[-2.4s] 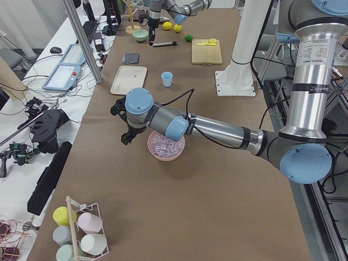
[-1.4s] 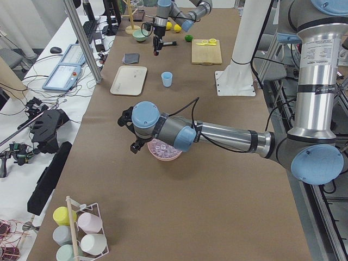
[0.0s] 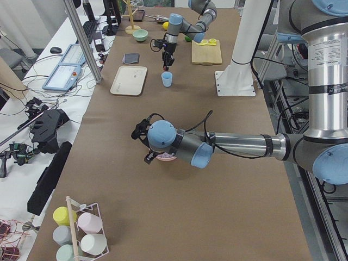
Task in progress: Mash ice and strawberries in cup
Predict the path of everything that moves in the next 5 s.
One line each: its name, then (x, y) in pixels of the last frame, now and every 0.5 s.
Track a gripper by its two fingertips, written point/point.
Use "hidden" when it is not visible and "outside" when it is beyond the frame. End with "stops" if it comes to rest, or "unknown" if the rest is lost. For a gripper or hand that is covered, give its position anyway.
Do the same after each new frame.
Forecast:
small red strawberry: (166, 69) (166, 74) (167, 76) (167, 78) (167, 78) (167, 78) (167, 78) (167, 78) (167, 78) (167, 78) hidden
robot's left gripper: (151, 158)/(163, 142) (151, 157)/(163, 142) (150, 157)/(162, 142) (148, 155)/(160, 140) (148, 153)/(161, 138) (147, 152)/(159, 137) (135, 163)/(146, 145) (122, 160)/(131, 141) (116, 155)/(124, 137) (112, 149)/(122, 131) (111, 142)/(121, 125)
robot's right gripper: (166, 71)/(164, 69) (167, 75)/(165, 74) (167, 76)/(163, 73) (161, 64)/(156, 60) (152, 46)/(149, 44) (149, 32)/(148, 30) (151, 27)/(150, 24) (153, 27)/(153, 24) (155, 34)/(155, 28) (158, 39)/(157, 34) (159, 42)/(157, 36)

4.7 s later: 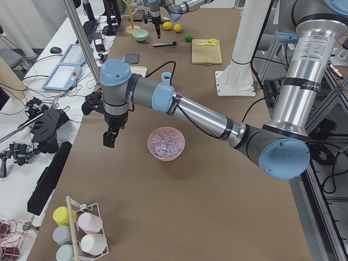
steel muddler with black tip: (165, 44) (165, 44) (165, 44) (165, 44) (165, 44) (165, 44) (164, 43) (162, 40) (159, 33) (155, 26) (152, 22)
robot's left gripper: (111, 147)/(121, 130) (111, 140)/(121, 124) (111, 137)/(122, 121) (111, 137)/(122, 121) (111, 139)/(122, 122) (111, 138)/(122, 122) (110, 138)/(121, 121) (110, 138)/(121, 122) (110, 139)/(120, 122) (112, 144)/(121, 127) (115, 151)/(123, 132)
robot's right gripper: (159, 40)/(158, 34) (159, 43)/(157, 37) (159, 45)/(157, 39) (160, 48)/(158, 42) (159, 49)/(158, 44) (159, 49)/(158, 44) (159, 48)/(158, 45) (157, 45)/(156, 44) (149, 36)/(148, 34) (146, 26)/(145, 24) (143, 19)/(143, 18)

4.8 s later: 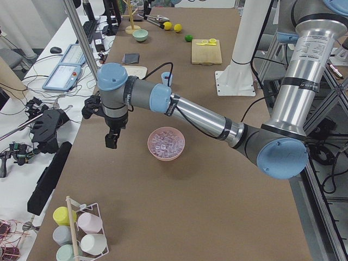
steel muddler with black tip: (153, 22) (151, 21) (149, 23) (149, 29) (150, 34) (152, 37) (154, 43) (156, 49) (159, 53) (161, 57) (163, 60)
robot's left gripper: (114, 147)/(122, 129) (117, 154)/(125, 136) (118, 159)/(125, 140) (121, 162)/(127, 143) (121, 164)/(127, 144) (121, 163)/(127, 144) (121, 161)/(127, 142) (120, 161)/(126, 141) (120, 160)/(126, 141) (121, 159)/(127, 139) (123, 160)/(128, 141)
robot's right gripper: (145, 22)/(144, 20) (142, 17)/(141, 16) (141, 15)/(140, 14) (141, 21)/(140, 20) (145, 28)/(144, 26) (149, 33)/(148, 32) (151, 38)/(150, 36) (153, 44)/(153, 42) (157, 49)/(156, 47) (158, 53)/(157, 51) (160, 55)/(159, 53)

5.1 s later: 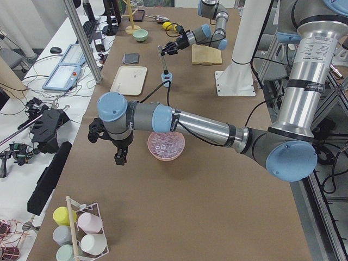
robot's left gripper: (124, 161)/(129, 142) (127, 165)/(132, 145) stops
robot's right gripper: (160, 55)/(159, 54) (160, 57)/(159, 55) (161, 59)/(160, 57) (161, 61)/(161, 59) (161, 62)/(160, 60) (161, 63)/(160, 61) (160, 60)/(160, 58) (159, 54)/(158, 52) (161, 59)/(160, 57) (161, 62)/(160, 60) (161, 63)/(160, 61)

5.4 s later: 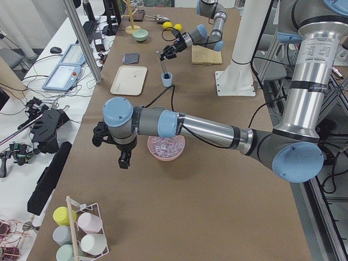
steel muddler with black tip: (163, 66) (156, 58) (150, 50) (146, 44) (146, 40) (149, 38) (155, 36) (161, 33) (164, 36) (167, 39) (168, 40)
robot's left gripper: (127, 165)/(132, 145) (125, 162)/(131, 142) (121, 156)/(128, 137) (116, 149)/(124, 130) (115, 144)/(124, 127) (115, 143)/(124, 126) (115, 141)/(124, 124) (115, 138)/(125, 121) (117, 131)/(127, 115) stops
robot's right gripper: (160, 61)/(158, 59) (152, 55)/(151, 53) (146, 46)/(145, 45) (139, 37)/(138, 37) (139, 36)/(139, 35) (144, 36)/(144, 35) (150, 34)/(150, 33) (156, 35)/(157, 34) (165, 41)/(165, 40) (165, 43)/(165, 42) (162, 42)/(162, 41)

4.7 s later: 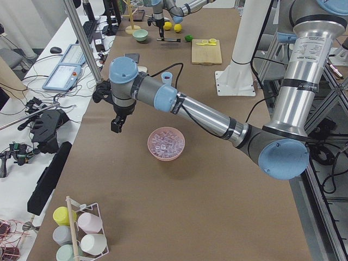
robot's left gripper: (119, 131)/(129, 115) (120, 131)/(130, 115) (120, 131)/(130, 115) (120, 131)/(130, 115) (119, 131)/(129, 115) (118, 132)/(129, 116) (115, 138)/(125, 122) (110, 133)/(119, 117) (111, 132)/(119, 117) (108, 150)/(116, 135) (104, 164)/(111, 149)
robot's right gripper: (163, 43)/(163, 41) (161, 43)/(161, 41) (161, 43)/(161, 42) (160, 44)/(161, 41) (158, 39)/(158, 35) (156, 27)/(156, 23) (161, 17)/(161, 13) (165, 7)/(164, 1) (168, 3)/outside stops

